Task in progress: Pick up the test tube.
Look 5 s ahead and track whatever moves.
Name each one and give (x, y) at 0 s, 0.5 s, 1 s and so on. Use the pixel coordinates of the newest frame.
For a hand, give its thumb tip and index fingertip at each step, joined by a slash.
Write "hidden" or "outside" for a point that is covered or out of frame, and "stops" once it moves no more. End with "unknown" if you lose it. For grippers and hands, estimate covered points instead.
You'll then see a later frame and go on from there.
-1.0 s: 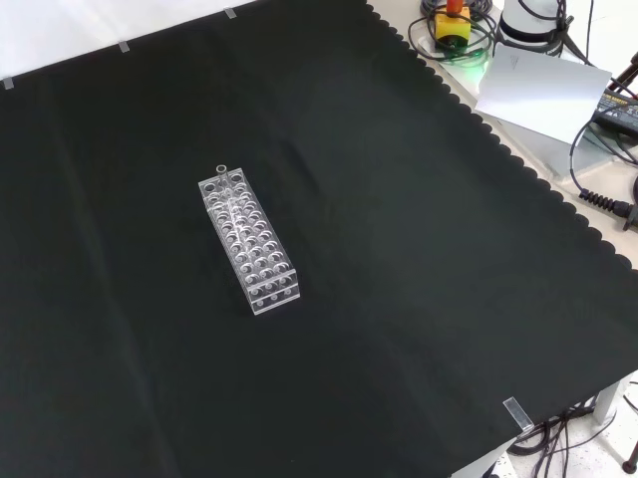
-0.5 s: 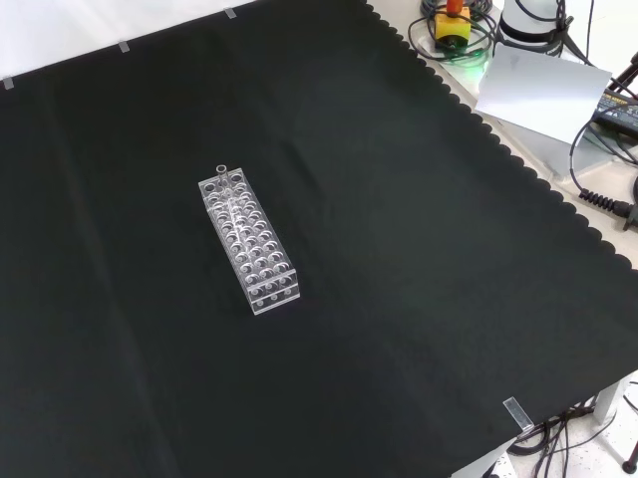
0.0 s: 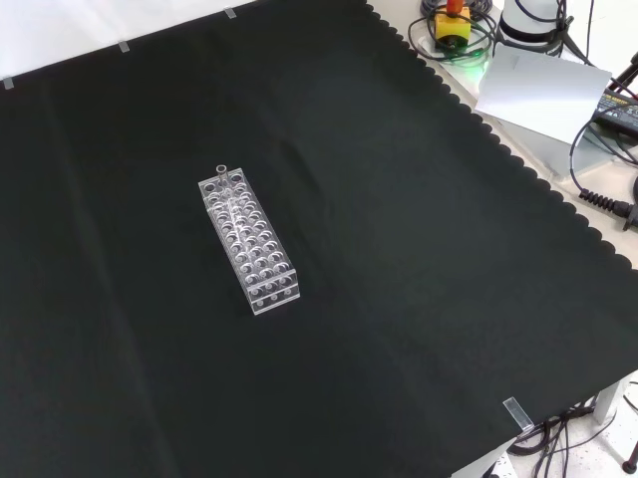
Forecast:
white five-fingered robot hand: outside outside (274, 49)/(192, 42) (257, 79)/(180, 77) (243, 117)/(173, 121) (239, 144)/(174, 149) (241, 161)/(185, 168) (243, 174)/(197, 182) (242, 180)/(207, 188) (241, 181)/(212, 189) (241, 186)/(217, 191)

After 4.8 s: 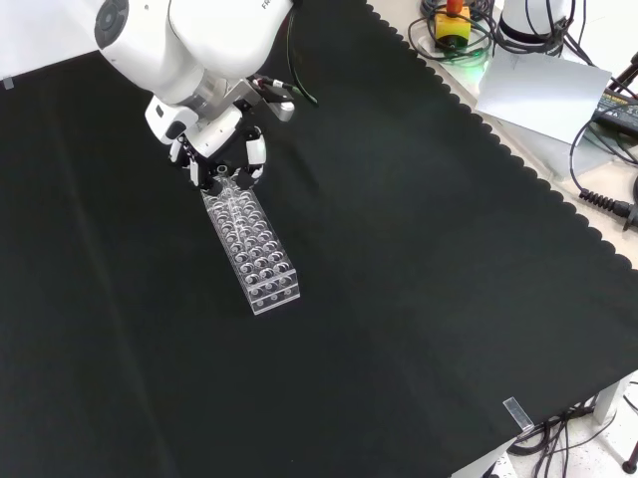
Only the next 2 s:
clear glass test tube: (230, 205) (234, 205) (231, 204) (226, 189) (222, 176)
white five-fingered robot hand: (241, 183)/(213, 190) (240, 191)/(221, 192) (238, 185)/(216, 188) (233, 173)/(212, 170) (228, 163)/(209, 155)

